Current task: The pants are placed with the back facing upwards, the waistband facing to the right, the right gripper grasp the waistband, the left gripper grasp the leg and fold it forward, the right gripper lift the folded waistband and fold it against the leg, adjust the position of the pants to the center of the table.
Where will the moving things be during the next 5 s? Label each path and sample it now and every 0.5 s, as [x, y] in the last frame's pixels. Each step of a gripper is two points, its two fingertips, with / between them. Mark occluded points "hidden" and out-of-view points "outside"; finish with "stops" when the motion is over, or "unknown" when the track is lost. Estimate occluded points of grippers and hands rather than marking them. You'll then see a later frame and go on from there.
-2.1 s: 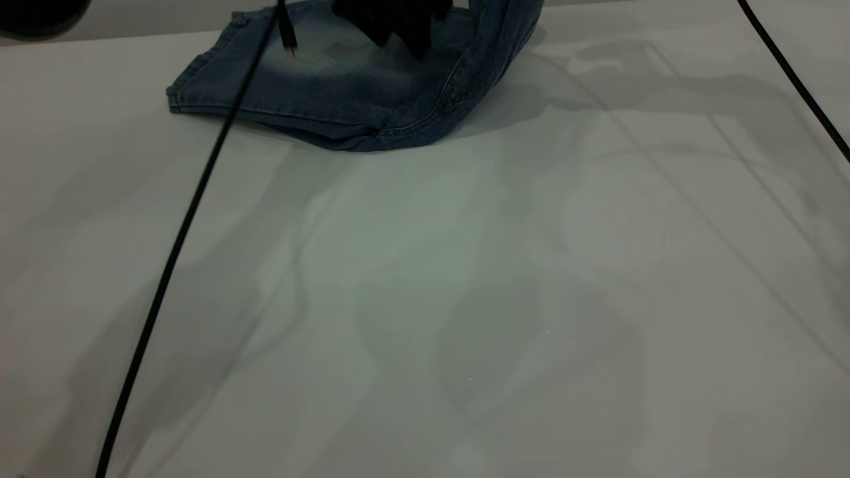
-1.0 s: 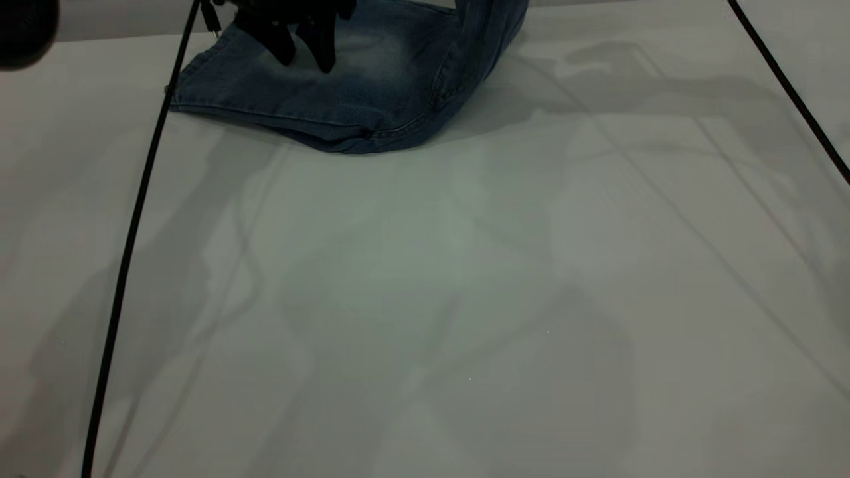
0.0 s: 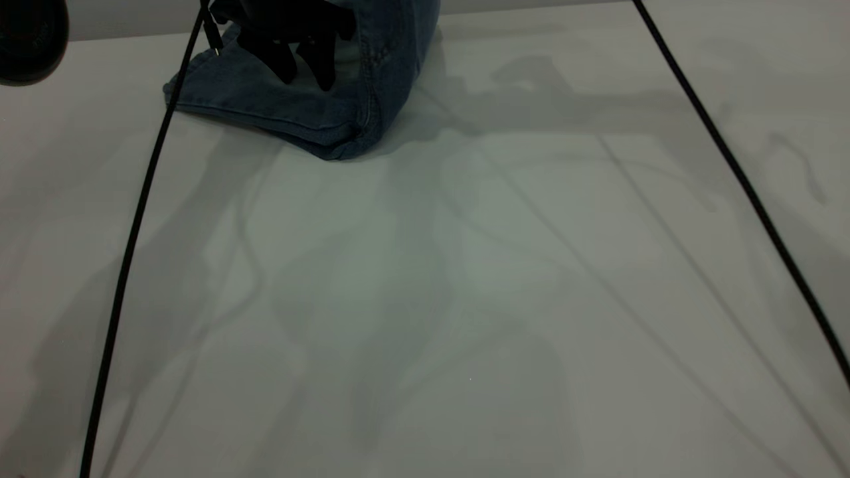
right black gripper: outside outside outside outside [316, 4]/[319, 0] [286, 23]/[292, 4] outside outside outside outside outside

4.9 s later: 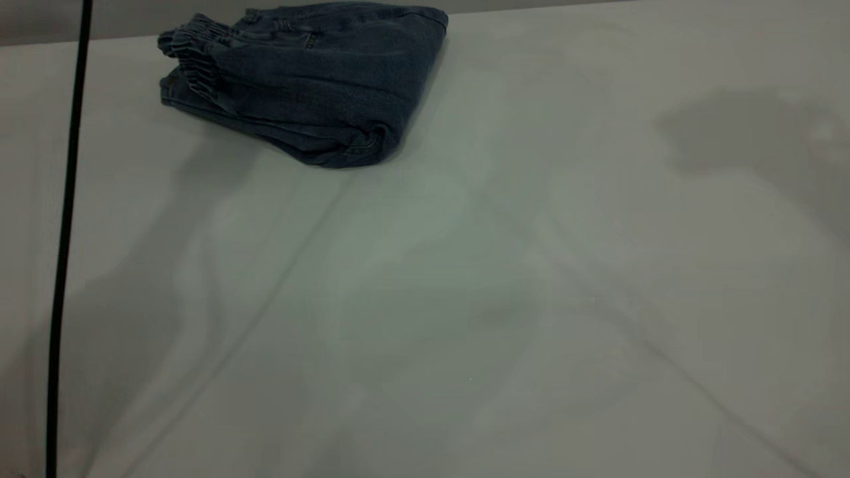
blue denim pants: [315, 80] [315, 80] [315, 81] [339, 89] [413, 106] [426, 108] [440, 110] [440, 110] [433, 120] [422, 144] [446, 157]
left black gripper: outside outside [263, 91]/[299, 94] [296, 106]/[333, 105] [376, 123]/[414, 123] [382, 68]/[422, 79] [389, 12]/[429, 35] [397, 57]/[433, 78] [396, 94]/[428, 114] [384, 116]/[416, 134] [406, 105]/[446, 122]

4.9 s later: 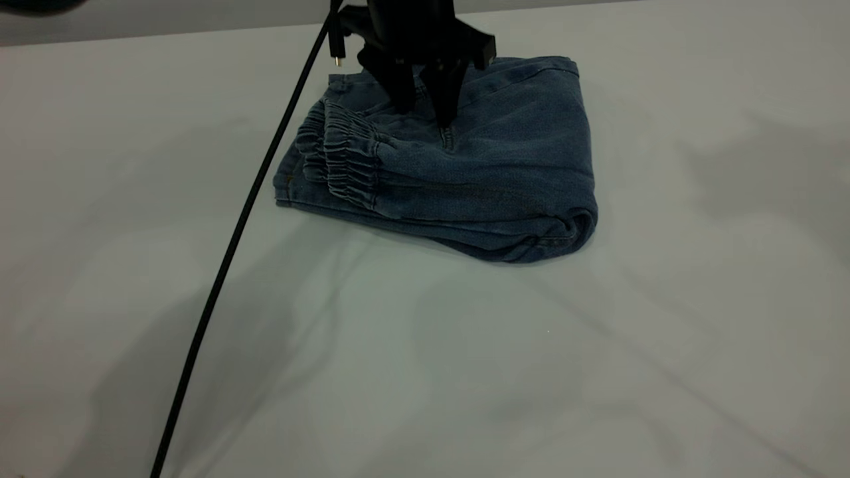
left black gripper: [404, 112]/[445, 127] [419, 71]/[450, 93] [433, 119]/[452, 141] [437, 136]/[458, 157] [437, 142]/[472, 156] [433, 145]/[472, 157] outside outside outside outside outside

